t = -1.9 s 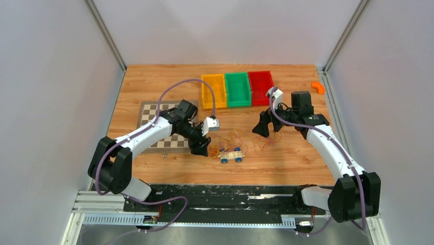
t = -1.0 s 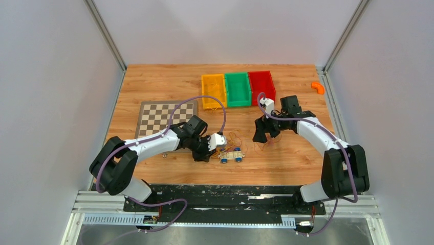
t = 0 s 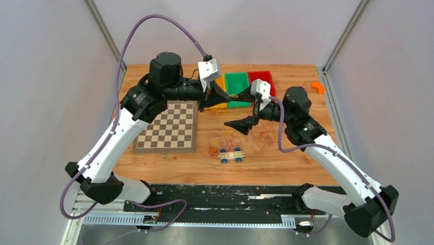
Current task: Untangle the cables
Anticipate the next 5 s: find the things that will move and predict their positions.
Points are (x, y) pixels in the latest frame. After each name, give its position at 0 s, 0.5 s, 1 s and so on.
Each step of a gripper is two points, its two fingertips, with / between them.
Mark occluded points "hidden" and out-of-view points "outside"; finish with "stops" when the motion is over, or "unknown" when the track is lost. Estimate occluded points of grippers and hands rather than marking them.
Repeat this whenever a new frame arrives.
yellow cable: (228, 118) (220, 71) (213, 49) (210, 48) (212, 59) (213, 81) (221, 87) (230, 98) (230, 109) (230, 116) (228, 116)
robot's left gripper: (232, 99)/(232, 99) (214, 34)/(214, 34) outside outside (193, 23)/(193, 23) (209, 68)/(209, 68) (207, 74)/(207, 74) (216, 107)/(216, 107) (225, 112)/(225, 112) (230, 114)/(230, 119) (232, 107)/(232, 110)
robot's right gripper: (224, 122)/(229, 99) (225, 133)/(227, 128) (224, 139)/(230, 124) (210, 111)/(213, 104) (212, 86)/(212, 86) (220, 134)/(220, 134) (227, 92)/(227, 92) (224, 109)/(224, 109) (218, 122)/(218, 122) (217, 124)/(217, 123) (217, 119)/(217, 119)

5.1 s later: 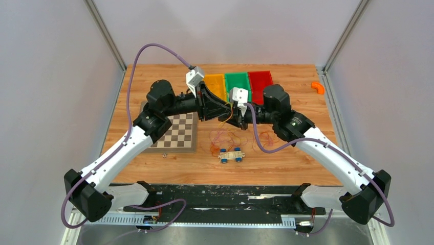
yellow cable: (228, 115) (230, 110) (234, 105) (236, 108) (235, 115) (235, 112) (231, 105) (224, 95) (223, 94) (221, 92) (219, 92)
robot's left gripper: (231, 106)/(233, 110) (232, 108)/(232, 108) (226, 105)/(226, 105) (233, 111)/(233, 111) (238, 112)/(237, 113) (240, 109)/(240, 109) (231, 95)/(231, 95) (226, 85)/(226, 85) (221, 76)/(221, 76) (217, 75)/(217, 75) (216, 82)/(216, 82)
robot's right gripper: (217, 121)/(217, 120) (217, 122)/(217, 121) (225, 118)/(225, 116) (224, 124)/(224, 124) (222, 127)/(222, 127) (221, 129)/(221, 128) (227, 133)/(228, 118) (217, 118)/(221, 105) (226, 115)/(232, 101) (234, 119)/(240, 103) (233, 101)/(241, 84)

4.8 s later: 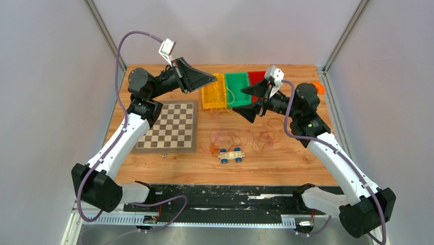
yellow cable: (220, 94) (215, 88) (214, 85) (209, 70) (206, 68) (211, 84) (213, 93) (213, 97) stops
pink cable: (223, 137) (223, 137) (223, 137) (223, 137) (223, 137) (223, 137) (223, 137) (223, 137) (223, 137) (224, 136) (232, 117)
tangled orange cable: (243, 141) (243, 141) (243, 142) (242, 143) (241, 143) (241, 142) (241, 142) (241, 142) (241, 142) (242, 142) (253, 139)
robot's left gripper: (216, 77)/(216, 77) (211, 71)/(211, 71) (211, 67)/(211, 67) (208, 58)/(208, 58) (200, 33)/(200, 33) (212, 57)/(212, 57) (214, 82)/(214, 82) (217, 90)/(217, 90) (210, 90)/(219, 89) (201, 78)/(217, 81) (211, 114)/(217, 126)
robot's right gripper: (233, 108)/(240, 91) (233, 132)/(238, 119) (214, 126)/(217, 116) (212, 116)/(212, 115) (233, 140)/(233, 140) (235, 130)/(235, 130) (240, 126)/(240, 126) (241, 126)/(241, 126) (241, 127)/(241, 127) (241, 124)/(241, 124) (239, 86)/(239, 86)

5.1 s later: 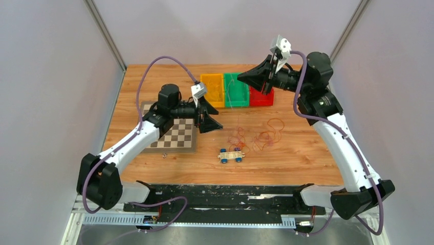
pink cable: (234, 112) (236, 85) (242, 68) (243, 80) (243, 98) (239, 109) (232, 109) (225, 110) (234, 110) (242, 94) (243, 97)
tangled orange cable: (256, 138) (259, 138) (258, 138) (248, 140) (235, 142) (238, 137) (241, 132) (243, 127) (244, 118) (241, 120) (240, 126)
robot's left gripper: (219, 113)/(223, 127) (242, 119)/(244, 129) (246, 118)/(249, 126) (253, 117)/(253, 117) (249, 86)/(249, 86) (252, 94)/(252, 94) (252, 93)/(252, 93) (218, 102)/(223, 116) (241, 104)/(246, 116) (225, 146)/(226, 148) (221, 114)/(227, 132)
robot's right gripper: (237, 77)/(238, 77) (238, 51)/(238, 51) (243, 42)/(244, 42) (262, 54)/(262, 54) (256, 102)/(256, 101) (244, 115)/(245, 110) (238, 106)/(238, 106) (239, 95)/(239, 95) (234, 89)/(234, 89) (249, 59)/(249, 58) (245, 71)/(245, 71)

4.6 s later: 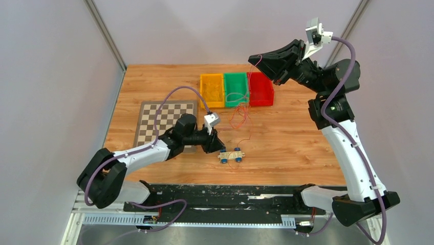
pink cable: (243, 93) (243, 98) (242, 103) (243, 98) (252, 92) (252, 99) (254, 102) (250, 103) (250, 98) (255, 85) (269, 73)
tangled orange cable: (241, 120) (239, 127) (238, 133) (233, 133) (241, 130) (243, 133) (247, 137) (243, 137) (241, 134) (241, 130) (238, 136)
robot's left gripper: (224, 145)/(225, 147) (223, 107)/(230, 126) (247, 115)/(249, 121) (225, 146)/(228, 151) (213, 152)/(214, 155) (212, 120)/(218, 138) (238, 114)/(240, 120) (223, 119)/(228, 136) (238, 115)/(239, 131) (234, 137)/(234, 137) (208, 150)/(208, 150)
robot's right gripper: (249, 58)/(250, 58) (243, 74)/(243, 74) (241, 69)/(241, 68) (254, 47)/(254, 47) (265, 38)/(265, 38) (252, 66)/(252, 65) (249, 66)/(249, 66) (249, 64)/(249, 64) (243, 72)/(242, 71) (259, 45)/(259, 44) (313, 6)/(313, 6)

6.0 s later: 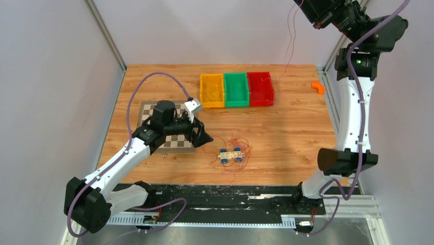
pink cable: (291, 40) (275, 49) (265, 62) (262, 82) (261, 92) (258, 81) (261, 64) (271, 55) (284, 58) (267, 68) (247, 72)
robot's left gripper: (204, 126)/(213, 139) (202, 115)/(212, 130) (203, 104)/(215, 117) (198, 99)/(211, 111) (197, 101)/(210, 111) (197, 100)/(210, 110) (199, 94)/(212, 105) (201, 95)/(213, 105) (205, 93)/(217, 104) stops
robot's right gripper: outside outside (270, 11)/(270, 10) (263, 53)/(264, 53) (257, 67)/(258, 67) (259, 54)/(259, 54) (249, 27)/(249, 27) (269, 26)/(270, 26) (276, 32)/(276, 32) (279, 43)/(280, 43) (253, 28)/(253, 27)

